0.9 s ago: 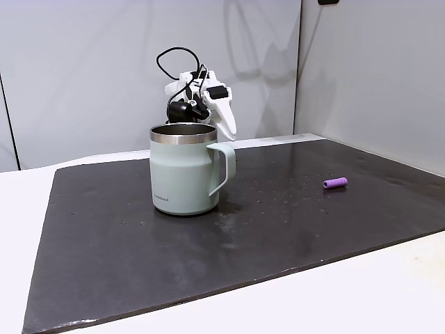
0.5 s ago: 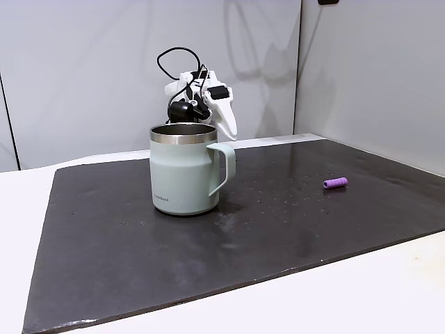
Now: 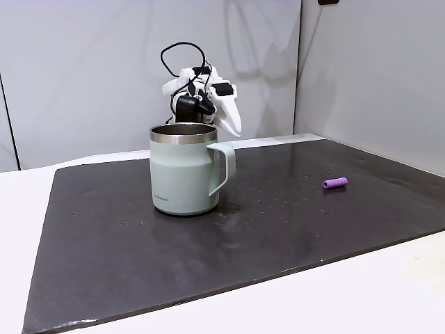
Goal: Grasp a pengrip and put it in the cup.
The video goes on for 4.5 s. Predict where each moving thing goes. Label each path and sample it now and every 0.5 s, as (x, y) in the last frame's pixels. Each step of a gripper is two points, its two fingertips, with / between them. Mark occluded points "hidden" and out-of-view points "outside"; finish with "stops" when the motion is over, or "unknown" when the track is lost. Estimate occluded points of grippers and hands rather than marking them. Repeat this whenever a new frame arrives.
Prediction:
purple pen grip: (335, 183) (335, 183) (335, 183) (335, 183) (335, 183) (336, 183) (337, 176) (331, 110) (268, 77) (200, 84)
white robot gripper: (240, 133)/(238, 136) (259, 93)/(257, 97) (293, 112)/(283, 116) (328, 131)/(309, 134) (338, 167)/(318, 165) (342, 184)/(327, 181) (340, 179)/(332, 176) (333, 110)/(327, 109) (269, 78)/(265, 77) (200, 85)/(200, 83)

